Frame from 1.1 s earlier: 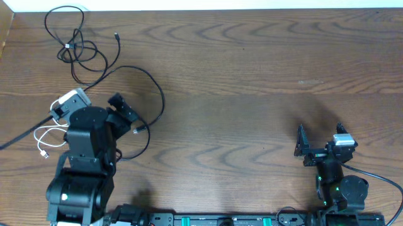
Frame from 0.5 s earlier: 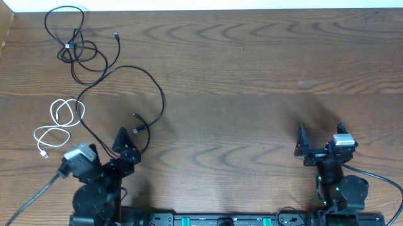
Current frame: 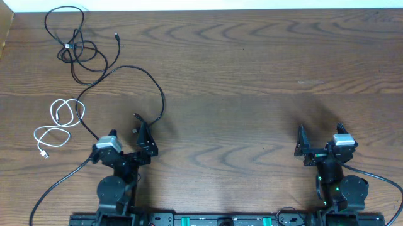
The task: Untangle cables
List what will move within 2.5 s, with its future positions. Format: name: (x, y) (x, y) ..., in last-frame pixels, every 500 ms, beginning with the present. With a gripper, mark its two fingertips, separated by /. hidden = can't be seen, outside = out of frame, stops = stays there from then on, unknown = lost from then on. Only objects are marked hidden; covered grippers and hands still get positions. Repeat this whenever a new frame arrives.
robot's left gripper: (116, 130)/(145, 123) (125, 127)/(157, 128) stops

